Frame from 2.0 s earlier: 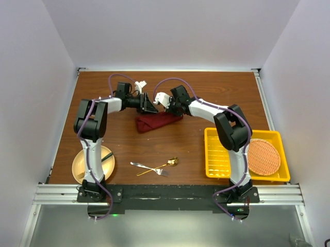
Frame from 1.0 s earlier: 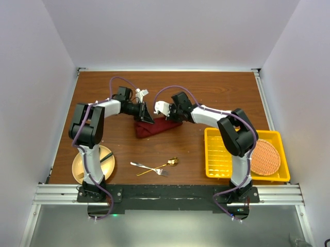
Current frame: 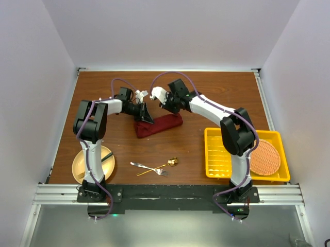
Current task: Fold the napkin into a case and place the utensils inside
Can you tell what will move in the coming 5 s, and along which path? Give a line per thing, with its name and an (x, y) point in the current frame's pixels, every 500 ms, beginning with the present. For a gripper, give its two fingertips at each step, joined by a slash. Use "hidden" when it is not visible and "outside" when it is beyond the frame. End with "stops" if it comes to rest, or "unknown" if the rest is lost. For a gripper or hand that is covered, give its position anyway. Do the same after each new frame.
robot's left gripper: (153, 123)/(153, 123) (153, 123)/(153, 123) (153, 123)/(153, 123) (144, 116)/(146, 115) (150, 113)/(150, 113) (154, 126)/(154, 126) stops
robot's right gripper: (169, 111)/(171, 108) (170, 113)/(170, 112) (171, 119)/(171, 119) (171, 118)/(171, 118) (171, 118)/(171, 118) (171, 118)/(171, 118) (173, 102)/(175, 101) (172, 119)/(174, 119) (172, 118)/(173, 118) stops

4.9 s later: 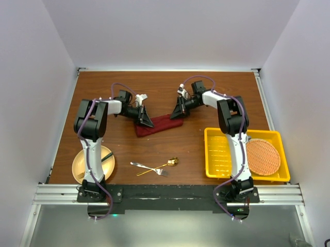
robot's left gripper: (153, 126)/(153, 126) (153, 126)/(153, 126) (150, 120)/(151, 120) (152, 127)/(153, 127) (145, 114)/(146, 114) (151, 107)/(155, 110) (155, 117)/(157, 118) (157, 121)/(157, 121) (156, 121)/(156, 121) stops
robot's right gripper: (171, 118)/(171, 118) (164, 115)/(165, 116) (165, 123)/(166, 124) (165, 123)/(166, 124) (166, 124)/(166, 124) (166, 124)/(166, 124) (166, 124)/(166, 124) (166, 123)/(167, 124) (172, 98)/(177, 98) (163, 109)/(167, 104) (162, 117)/(165, 112)

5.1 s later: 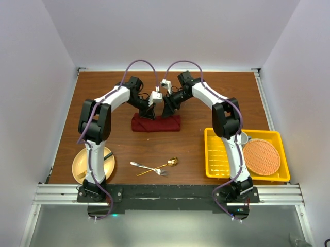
dark red napkin: (156, 123) (155, 125) (156, 124) (156, 123) (156, 123) (156, 120) (160, 111) (155, 123) (157, 130) (158, 132) (158, 133)
robot's left gripper: (155, 119)/(155, 119) (155, 120)/(155, 120) (156, 119)/(156, 119) (156, 119)/(156, 119) (156, 119)/(156, 119) (155, 111)/(155, 117) (131, 84)/(137, 91) (130, 99)/(136, 102) (134, 104)/(136, 106) (146, 125)/(147, 126) (145, 135)/(145, 135)
robot's right gripper: (162, 118)/(164, 113) (162, 119)/(164, 113) (161, 119)/(163, 115) (162, 121)/(163, 119) (161, 122)/(162, 120) (162, 118)/(162, 118) (164, 111)/(165, 111) (164, 126)/(164, 126) (166, 132)/(166, 132) (167, 135)/(167, 134) (168, 138)/(163, 130)

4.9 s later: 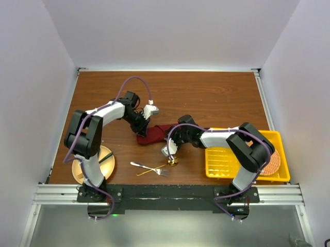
dark red napkin: (158, 134) (156, 132) (155, 130) (154, 129) (153, 126) (153, 122) (153, 122) (152, 124) stops
robot's left gripper: (145, 135)/(145, 136) (143, 131)/(143, 132) (141, 124)/(141, 124) (138, 125)/(138, 126) (139, 124)/(139, 125) (139, 109)/(141, 110) (136, 116)/(138, 117) (142, 113)/(144, 115) (125, 89)/(134, 105) (142, 139)/(141, 145) (145, 169)/(144, 171)
robot's right gripper: (168, 137)/(165, 132) (164, 135)/(158, 124) (166, 129)/(163, 120) (171, 131)/(171, 127) (171, 141)/(169, 136) (169, 123)/(170, 115) (165, 134)/(166, 128) (159, 142)/(160, 135) (175, 109)/(181, 94) (188, 112)/(197, 100) (195, 124)/(206, 113)

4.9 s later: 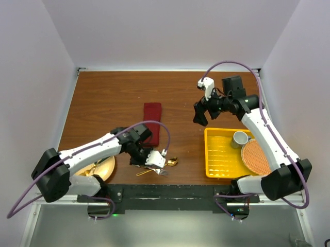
silver fork: (151, 169) (151, 168) (151, 167) (152, 168) (156, 125) (155, 100) (150, 102) (148, 108) (147, 113) (146, 117) (146, 119)
robot's left gripper: (145, 164)/(144, 166) (148, 165)/(147, 167) (151, 166)/(150, 168) (151, 167)/(151, 167) (162, 126)/(162, 126) (153, 97)/(153, 97) (150, 102)/(150, 102) (147, 113)/(147, 113) (146, 112)/(146, 112) (145, 120)/(145, 120) (145, 123)/(145, 123)
robot's right gripper: (194, 121)/(204, 109) (198, 123)/(210, 111) (200, 123)/(212, 113) (200, 124)/(213, 113) (200, 124)/(212, 114) (199, 124)/(211, 114) (197, 123)/(210, 114) stops

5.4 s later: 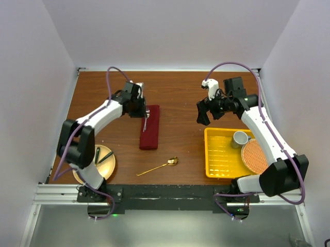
gold spoon: (160, 166) (160, 166) (160, 166) (160, 166) (161, 166) (162, 146) (160, 98) (153, 97) (154, 103) (152, 109) (152, 112)
robot's left gripper: (142, 116)/(146, 116) (159, 139)/(162, 143) (157, 161)/(158, 163) (162, 164)/(162, 167) (163, 166)/(163, 166) (166, 156)/(166, 156) (158, 85)/(158, 85) (154, 95)/(154, 95) (154, 100)/(154, 100) (153, 111)/(153, 111) (151, 116)/(151, 116)
robot's right gripper: (198, 121)/(210, 112) (199, 124)/(212, 115) (205, 127)/(219, 118) (210, 127)/(225, 119) (211, 127)/(225, 120) (210, 127)/(225, 120) (209, 124)/(223, 118) (208, 121)/(223, 115) (208, 118)/(222, 112) stops

